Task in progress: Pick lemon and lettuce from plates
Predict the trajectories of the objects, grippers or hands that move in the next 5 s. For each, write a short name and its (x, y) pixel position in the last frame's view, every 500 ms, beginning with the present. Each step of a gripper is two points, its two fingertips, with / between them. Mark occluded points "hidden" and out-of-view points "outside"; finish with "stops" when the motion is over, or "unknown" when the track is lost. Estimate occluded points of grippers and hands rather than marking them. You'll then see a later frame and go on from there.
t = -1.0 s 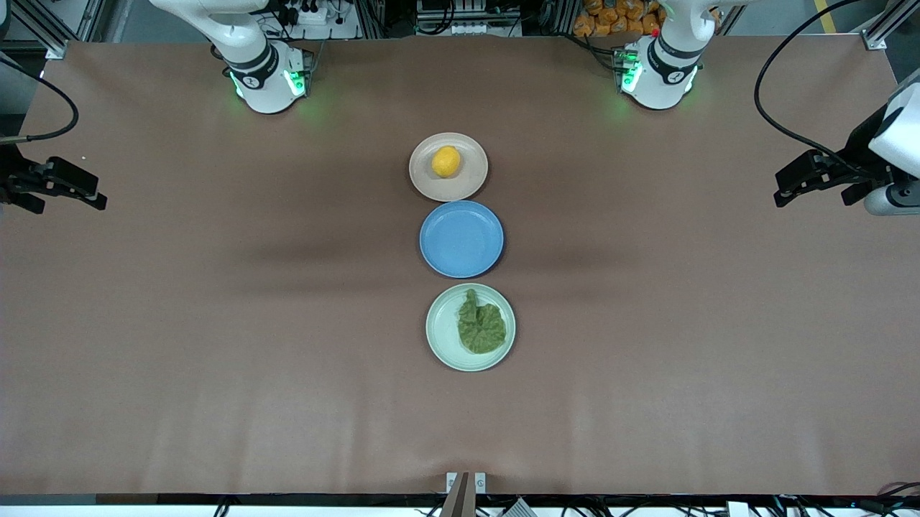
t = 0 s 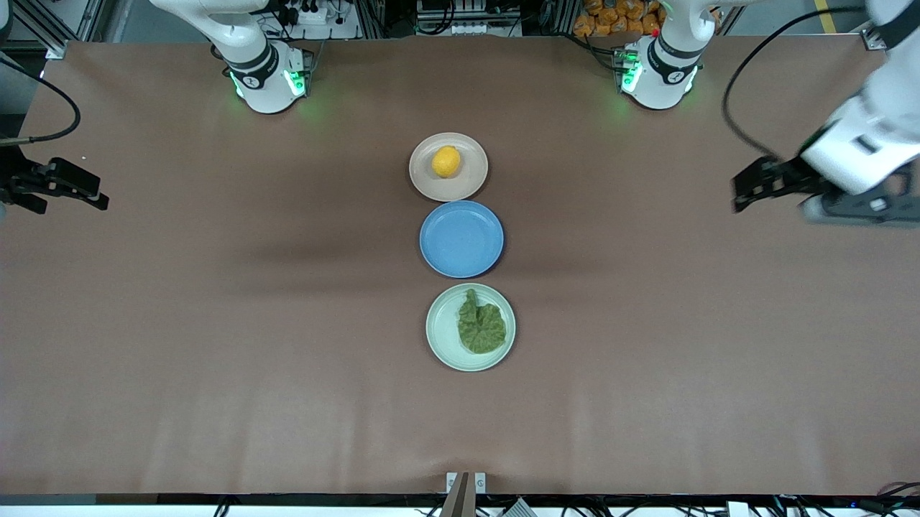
yellow lemon: (447, 161) (447, 161) (447, 161) (447, 161) (447, 161) (447, 161) (447, 161) (446, 161) (449, 163) (449, 168) (429, 184)
green lettuce leaf: (482, 325) (482, 325) (482, 325) (482, 325) (482, 325) (482, 325) (481, 325) (477, 333) (478, 334) (485, 333) (501, 334)
robot's left gripper: (741, 208)/(802, 210) (614, 258)/(668, 271) (499, 291)/(544, 307) (457, 307)/(494, 324) (462, 313)/(498, 329) (464, 314)/(499, 329) (463, 314)/(493, 326) (472, 324)/(476, 325) (480, 326)/(481, 327) (488, 324)/(490, 324) (499, 323)/(501, 323)
robot's right gripper: (47, 208)/(105, 205) (94, 219)/(146, 216) (193, 209)/(240, 214) (270, 194)/(313, 204) (340, 168)/(378, 180) (385, 156)/(421, 167) (409, 157)/(442, 168) (420, 158)/(452, 169) (432, 158)/(461, 167) (438, 162)/(461, 169) (419, 178)/(442, 186)

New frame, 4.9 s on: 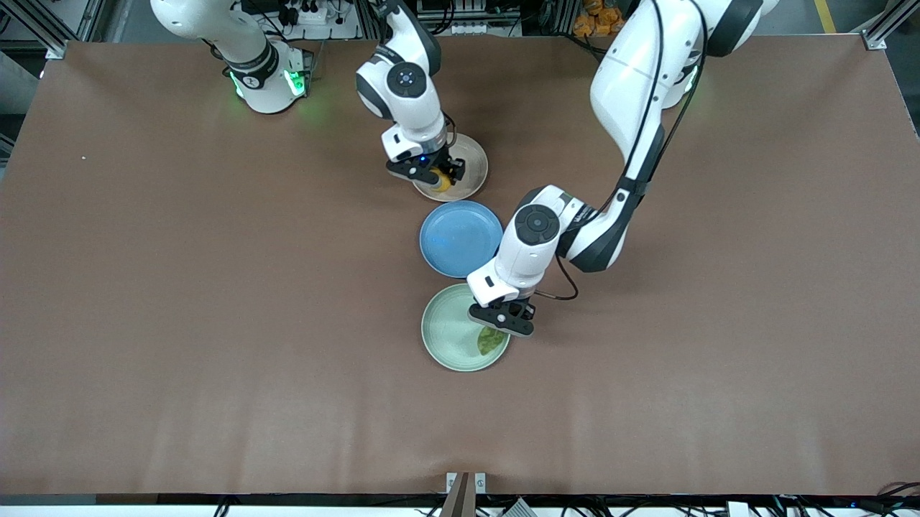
yellow lemon: (443, 177) (395, 203) (332, 234) (261, 265) (247, 277) (234, 290) (221, 302) stops
green lettuce leaf: (490, 333) (532, 338) (628, 341) (674, 330) (670, 331) stops
robot's left gripper: (495, 321)/(497, 322) (535, 326)/(537, 327) (634, 327)/(636, 327) (676, 317)/(678, 317) (662, 314)/(682, 317) (655, 319)/(696, 324) (671, 322)/(714, 327) (690, 318)/(738, 323) (727, 303)/(782, 308) (764, 255)/(825, 258) (788, 224)/(852, 226)
robot's right gripper: (430, 174)/(453, 182) (382, 200)/(407, 206) (318, 232)/(345, 234) (241, 265)/(269, 262) (197, 292)/(226, 287) (189, 307)/(225, 299) (185, 316)/(224, 307) (182, 323)/(221, 313) (170, 306)/(211, 299) (125, 274)/(173, 268) (91, 227)/(143, 224)

